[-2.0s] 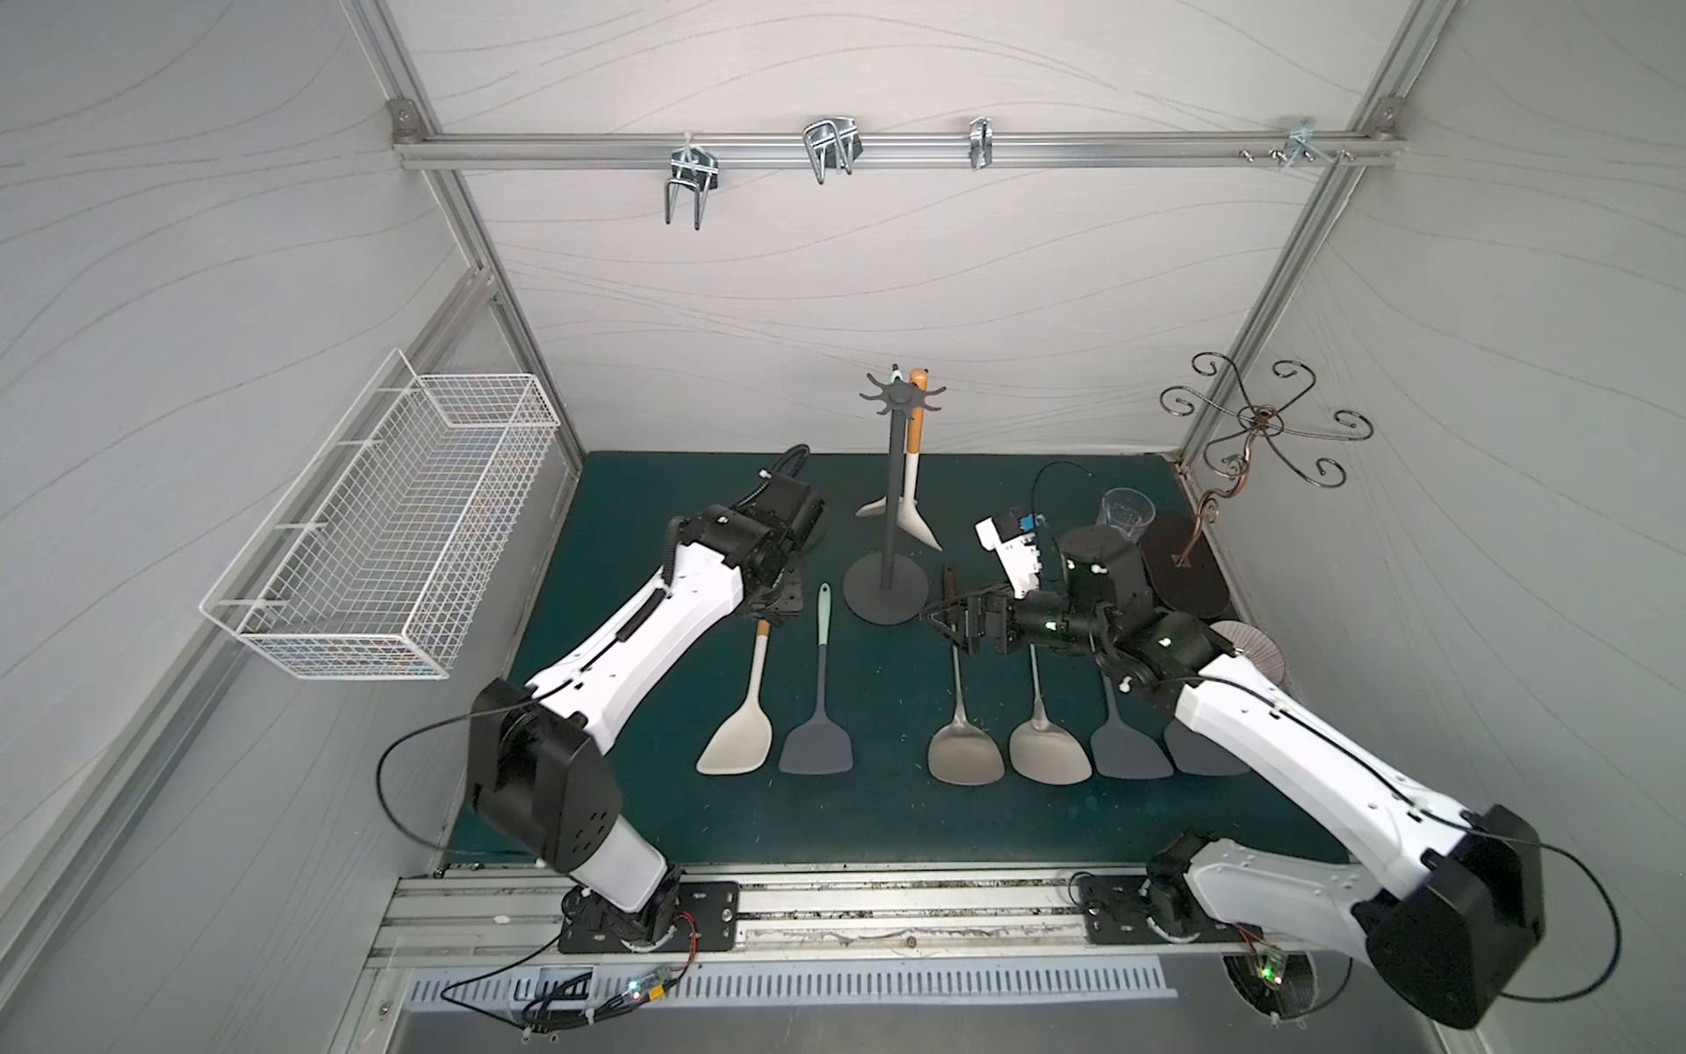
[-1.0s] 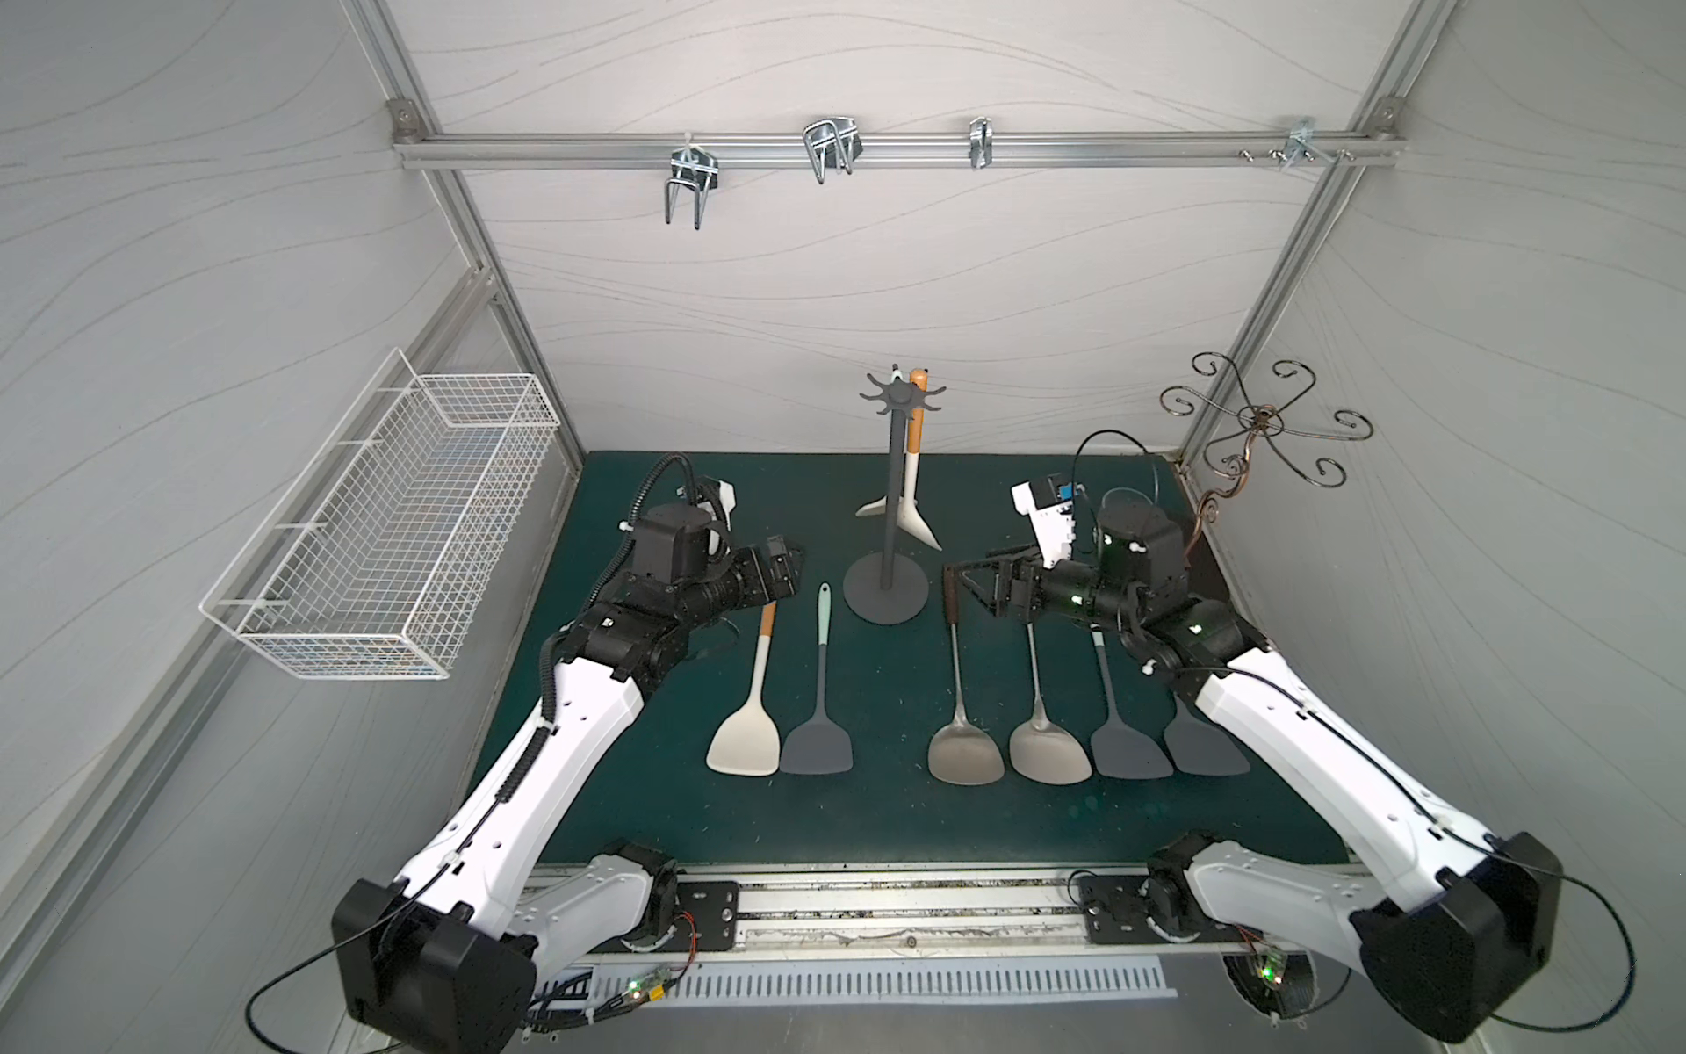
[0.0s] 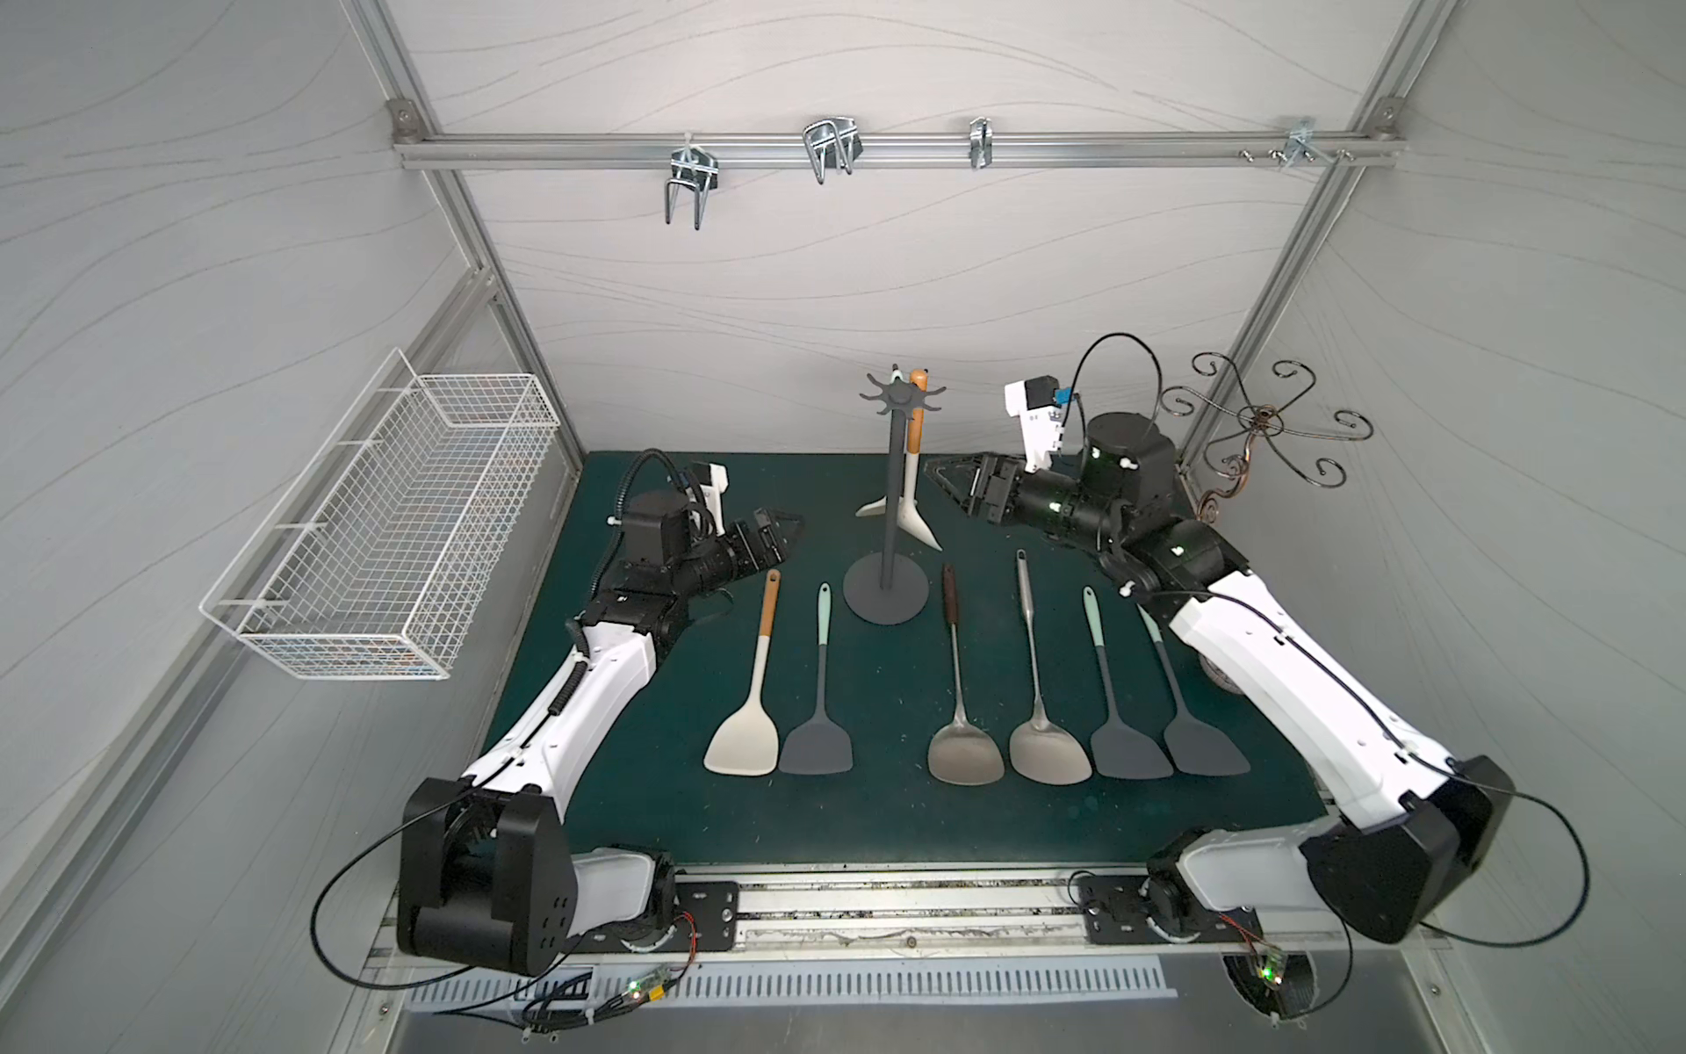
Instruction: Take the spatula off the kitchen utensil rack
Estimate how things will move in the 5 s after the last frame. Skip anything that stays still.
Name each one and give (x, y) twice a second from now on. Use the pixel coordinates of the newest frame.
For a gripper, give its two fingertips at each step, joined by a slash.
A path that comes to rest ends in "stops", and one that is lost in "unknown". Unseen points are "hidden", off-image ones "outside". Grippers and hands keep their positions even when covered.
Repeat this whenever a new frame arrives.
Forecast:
cream spatula with mint handle: (888, 456) (888, 456) (888, 456) (888, 456) (888, 456) (875, 459) (867, 472) stops
left gripper: (782, 516)/(801, 540) (776, 528)/(795, 550) (775, 532)/(793, 553) (775, 532)/(793, 553) (775, 532)/(793, 553) (775, 532)/(793, 553) (777, 532)/(796, 553) (797, 532)/(807, 556) (813, 511)/(822, 539) (831, 465)/(842, 498) (854, 441)/(856, 475)
right gripper: (925, 474)/(943, 458) (889, 508)/(915, 494) (887, 504)/(916, 492) (881, 501)/(909, 492) (877, 503)/(904, 495) (880, 482)/(896, 472) (880, 490)/(893, 480) (885, 503)/(896, 485) (901, 528)/(919, 497) (941, 549)/(972, 513) (961, 549)/(995, 519)

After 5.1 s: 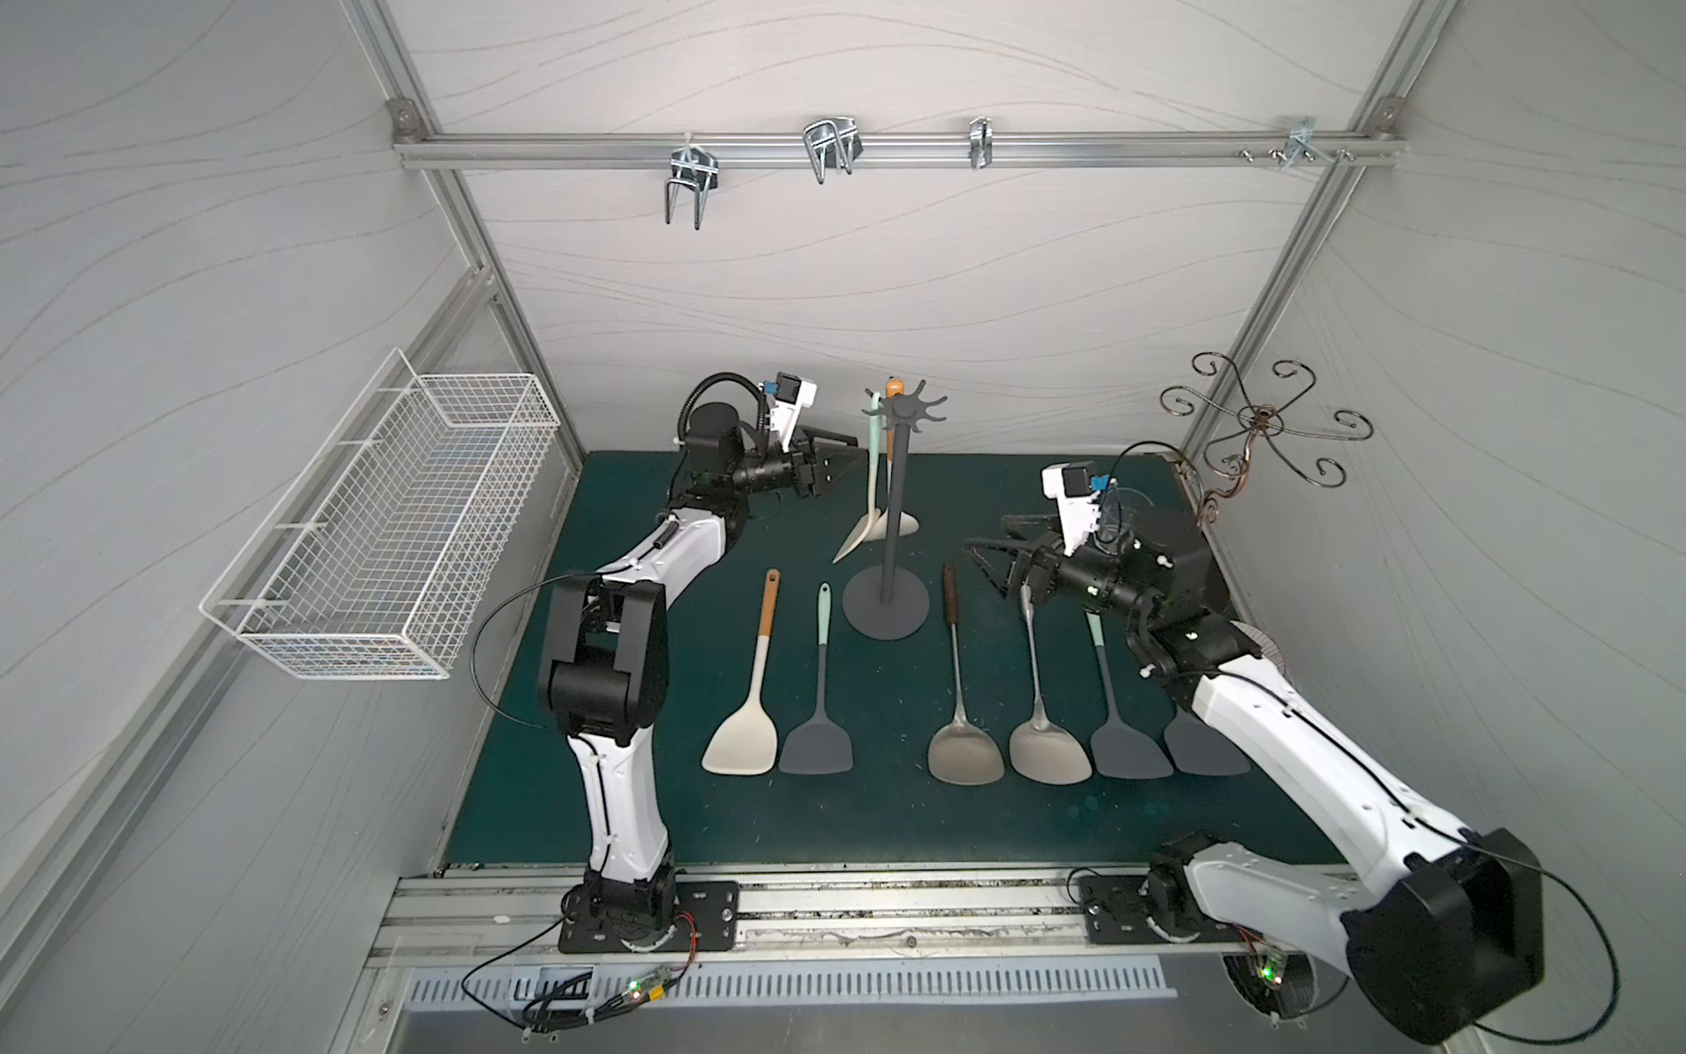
cream spatula with mint handle: (867, 485) (872, 487) (864, 485) (868, 491) (867, 501) (850, 507) (830, 511) (790, 509) (727, 559) (707, 616) (695, 646)
left gripper: (859, 437)/(859, 472) (875, 451)/(872, 474) (875, 461)/(872, 477) (879, 468)/(876, 479) (878, 475)/(875, 486) (862, 476)/(861, 486) (843, 474)/(843, 485) (798, 466)/(806, 477) (727, 516)/(740, 522) (710, 574)/(723, 577) (701, 602)/(714, 604)
right gripper: (964, 548)/(998, 519) (962, 551)/(996, 524) (956, 553)/(991, 527) (952, 556)/(986, 529) (949, 558)/(983, 532) (948, 559)/(983, 532) (948, 559)/(983, 532) (946, 559)/(980, 535) (901, 590)/(935, 553) (905, 603)/(940, 571) (908, 610)/(941, 577)

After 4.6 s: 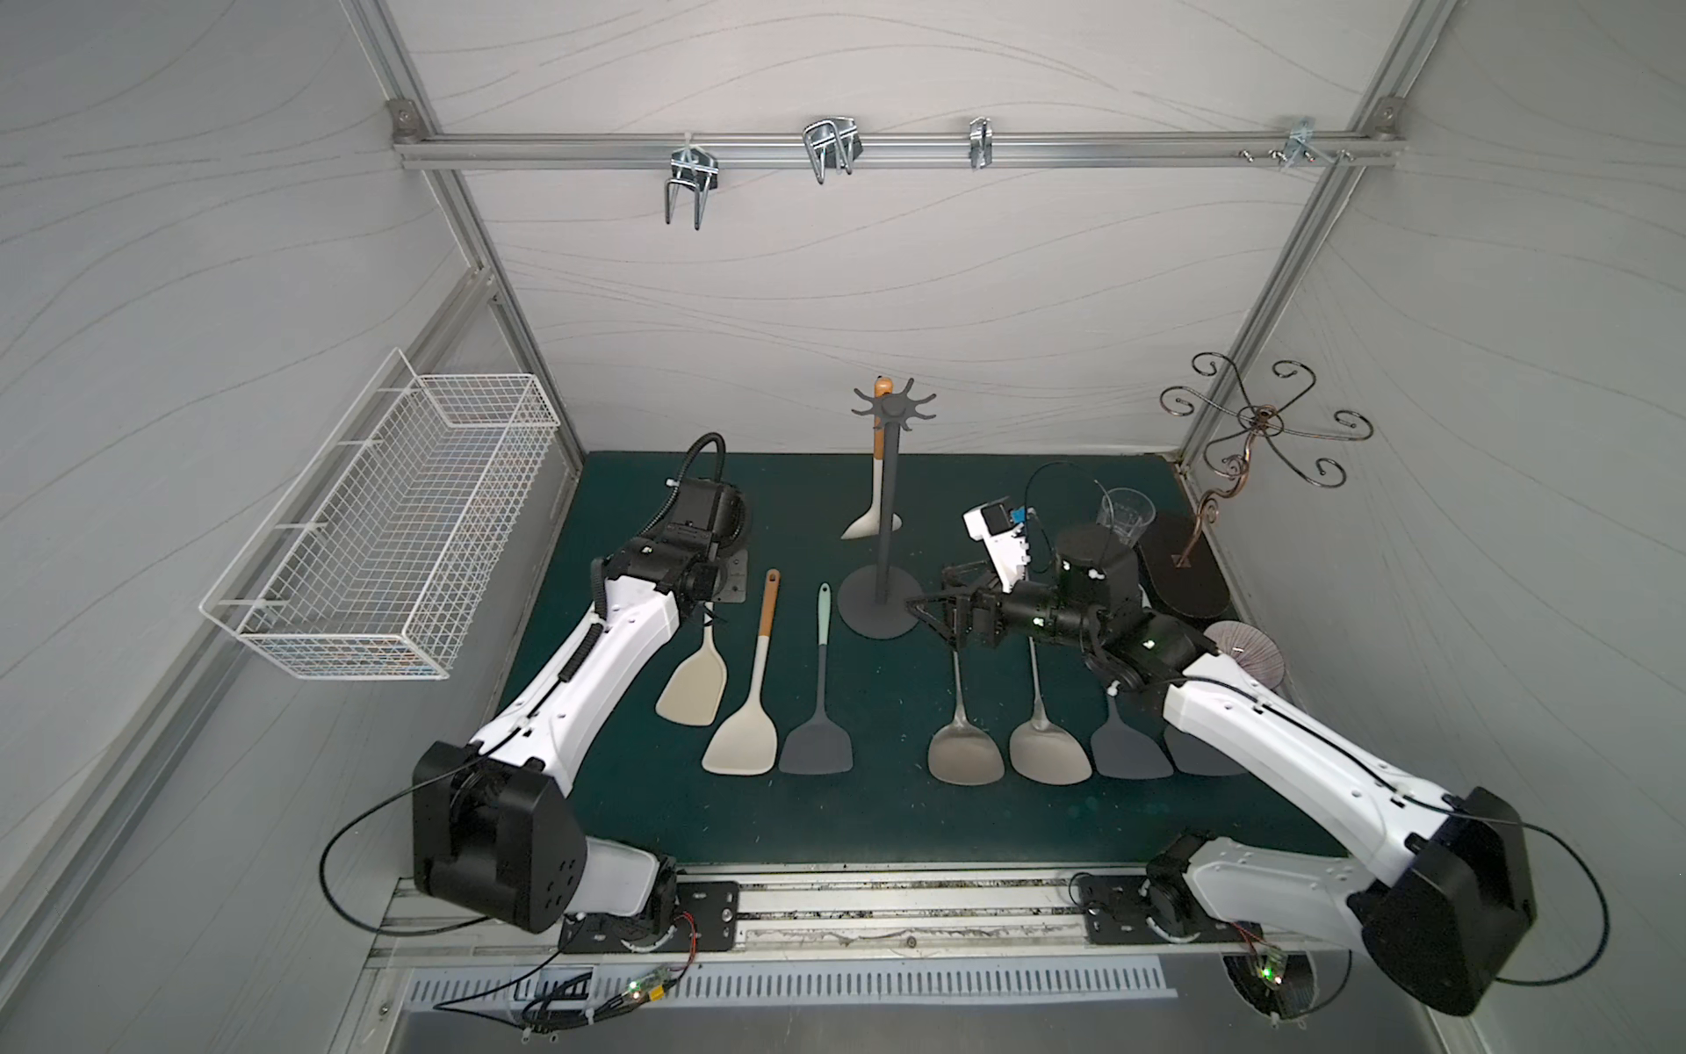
cream spatula with mint handle: (703, 627) (694, 651) (684, 675) (682, 689) (684, 692) stops
left gripper: (706, 585)/(719, 588) (699, 606)/(713, 608) (693, 627)/(706, 629) (693, 642)/(706, 645) (693, 647)/(706, 650) (685, 648)/(718, 653) (687, 617)/(737, 622) (721, 588)/(759, 606) (764, 561)/(782, 596) (782, 551)/(798, 580) (797, 529)/(811, 556)
right gripper: (906, 606)/(940, 574) (908, 610)/(942, 578) (911, 615)/(943, 581) (911, 617)/(943, 582) (911, 617)/(943, 582) (911, 617)/(943, 582) (914, 621)/(945, 584) (941, 620)/(977, 586) (975, 617)/(1017, 588) (972, 617)/(1014, 585) (949, 598)/(992, 566)

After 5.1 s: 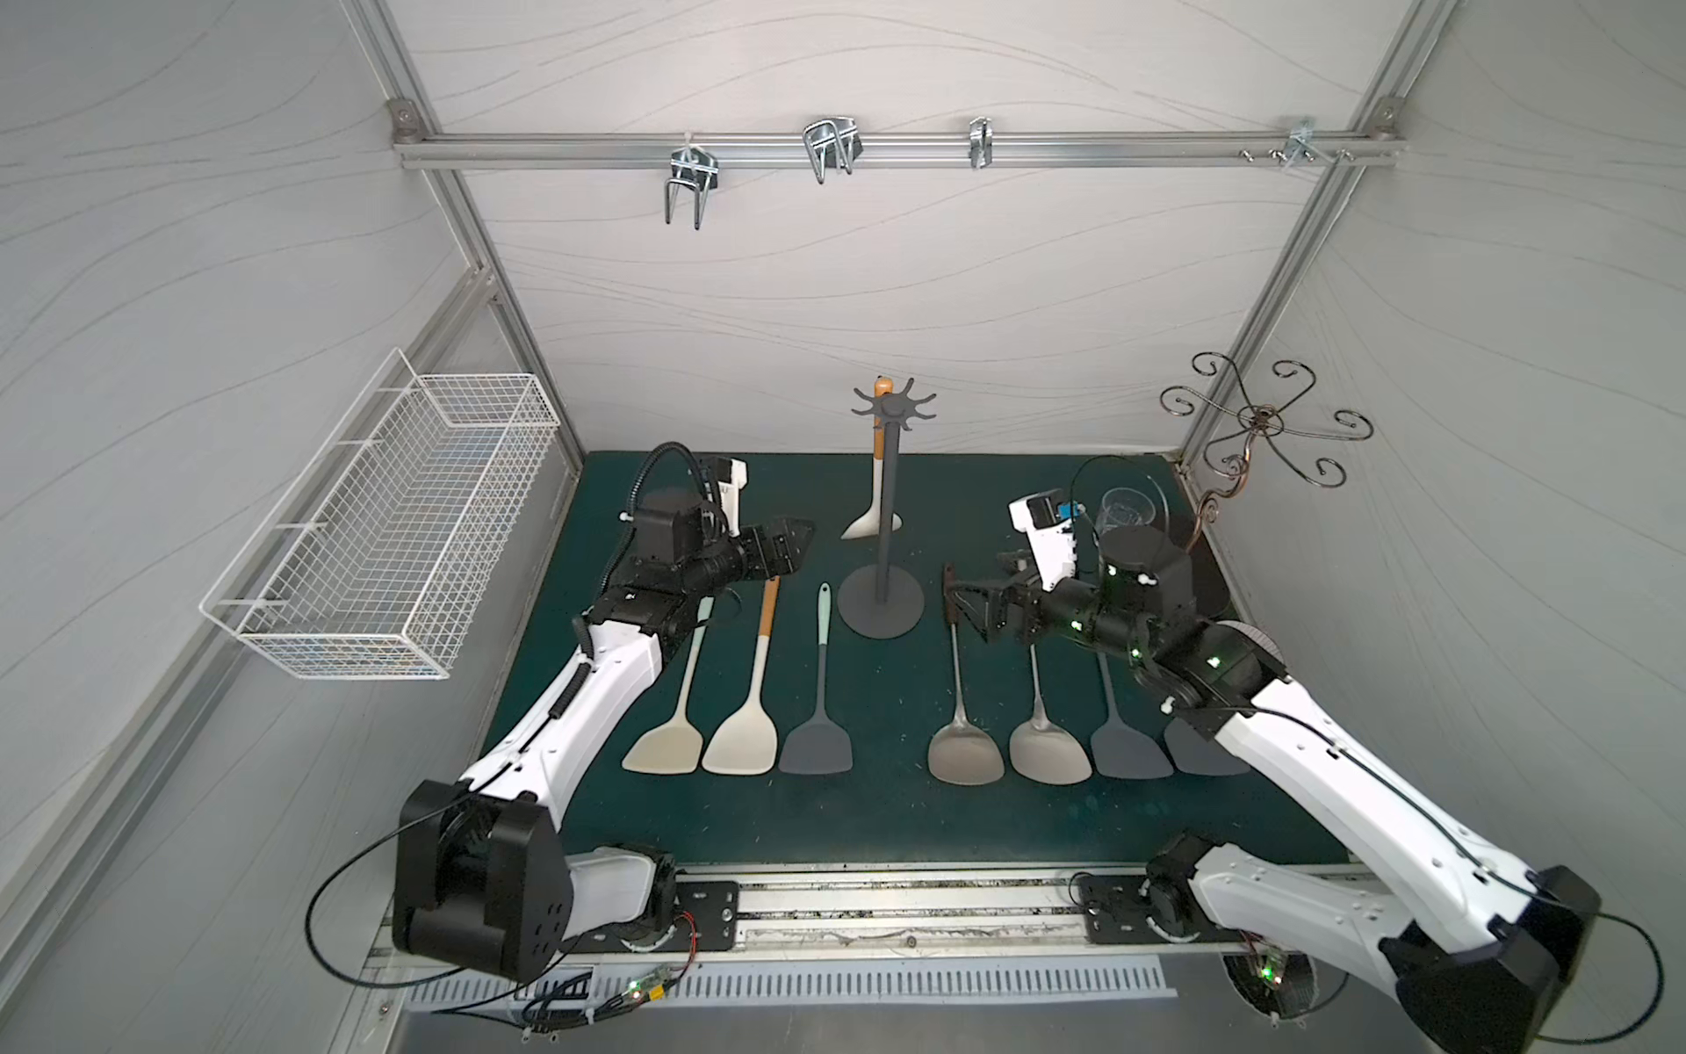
cream spatula with wooden handle: (875, 472) (875, 472) (875, 472) (875, 472) (878, 467) (879, 465) (876, 474) (857, 473) (808, 482) (767, 517) (719, 562)
left gripper: (801, 522)/(814, 548) (833, 487)/(833, 514) (838, 455)/(838, 488) (864, 440)/(867, 474) (873, 443)/(874, 470) (880, 449)/(880, 467) (880, 454)/(880, 468) (862, 454)/(864, 467) (808, 460)/(816, 470) (764, 490)/(777, 495) (719, 536)/(732, 541)
right gripper: (943, 593)/(985, 561) (914, 561)/(956, 538) (909, 542)/(948, 526) (909, 532)/(946, 519) (909, 532)/(946, 519) (909, 532)/(946, 519) (909, 532)/(946, 519) (909, 532)/(946, 519) (904, 539)/(941, 524) (898, 561)/(938, 538) (887, 602)/(927, 573)

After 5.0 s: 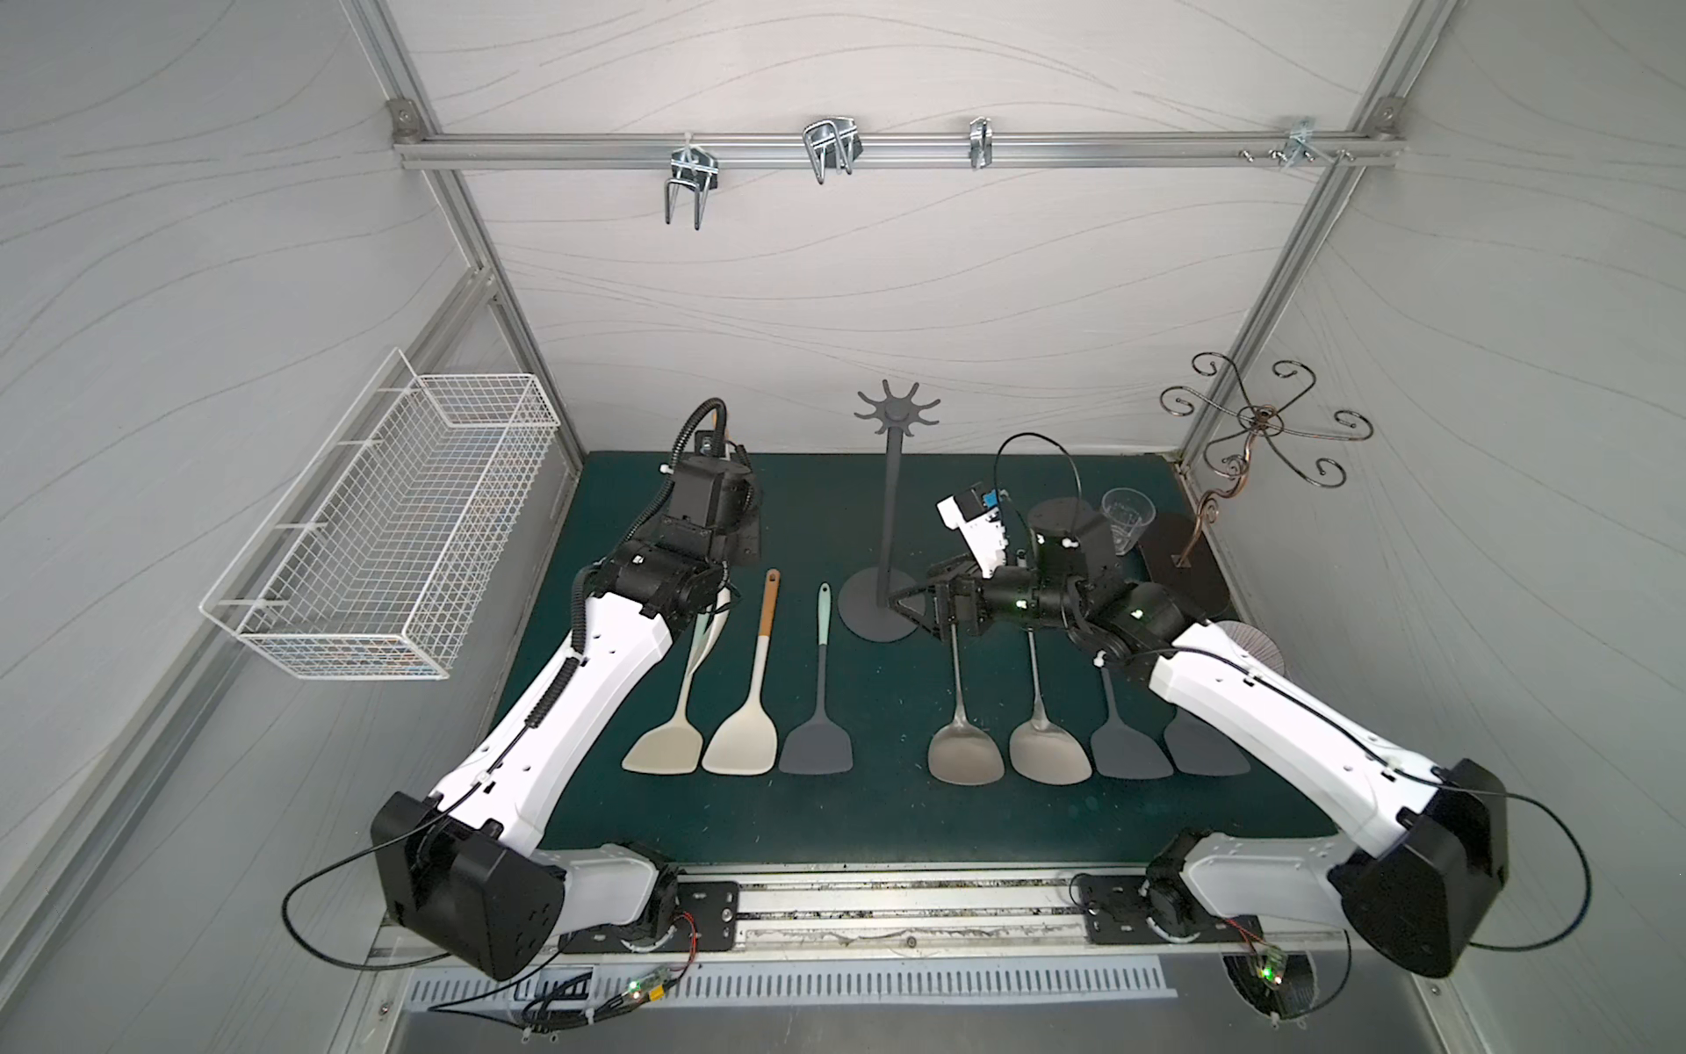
cream spatula with wooden handle: (722, 561) (676, 577) (631, 594) (601, 620) (597, 657) (596, 678) (598, 682) (598, 682) (607, 684) stops
left gripper: (722, 535)/(735, 540) (674, 552)/(688, 556) (627, 569)/(642, 573) (597, 593)/(613, 596) (595, 622)/(611, 625) (597, 638)/(613, 641) (601, 643)/(616, 646) (601, 643)/(616, 646) (590, 641)/(634, 646) (589, 623)/(639, 628) (611, 583)/(661, 588)
right gripper: (888, 601)/(927, 572) (881, 614)/(921, 586) (874, 627)/(915, 600) (868, 636)/(910, 609) (865, 638)/(907, 609) (860, 638)/(903, 609) (858, 638)/(900, 609) (856, 640)/(898, 611) (856, 640)/(898, 611) (856, 640)/(898, 611) (877, 645)/(919, 613)

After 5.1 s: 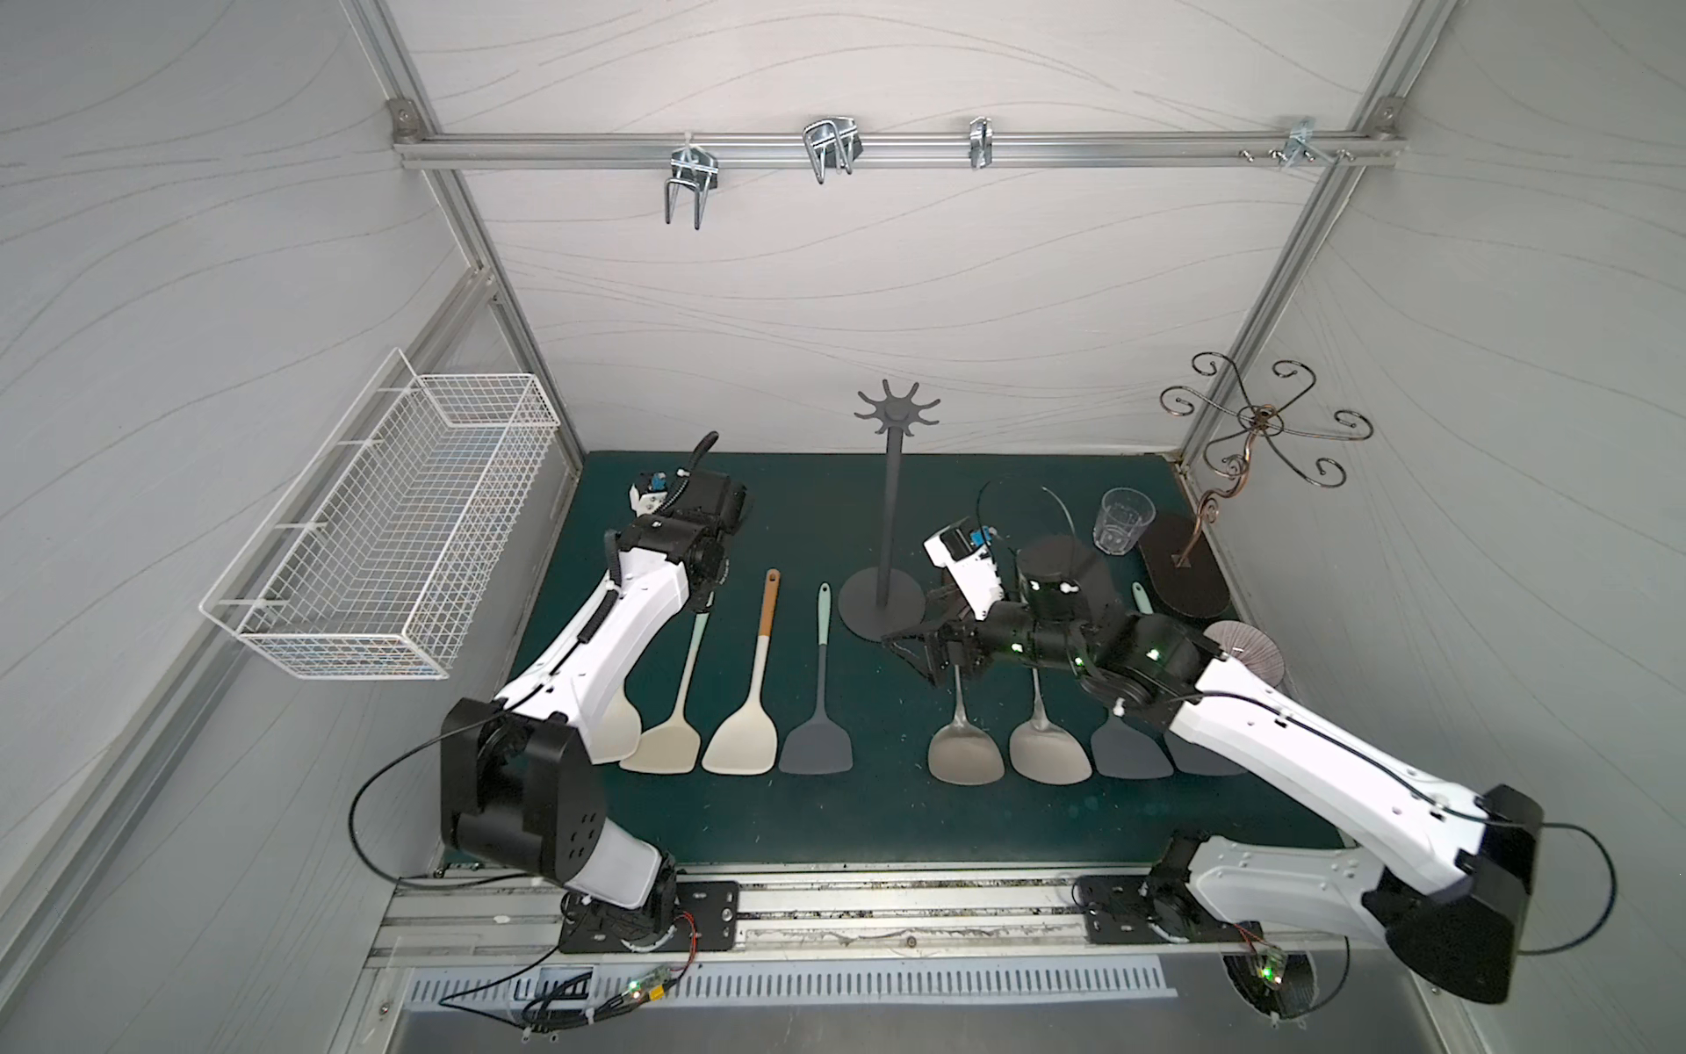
left gripper: (616, 574)/(666, 580) (701, 585)/(751, 601) (750, 590)/(779, 619) (703, 582)/(727, 617) (699, 606)/(718, 636) (708, 611)/(724, 640) (714, 614)/(730, 643) (714, 618)/(730, 650) (712, 607)/(728, 638) stops
right gripper: (882, 646)/(925, 614) (967, 664)/(1014, 643) (1017, 645)/(1060, 635) (1051, 593)/(1078, 593) (1071, 610)/(1084, 586) (1072, 622)/(1081, 591) (1066, 632)/(1073, 601) (1058, 643)/(1064, 612) (1061, 624)/(1064, 593) stops

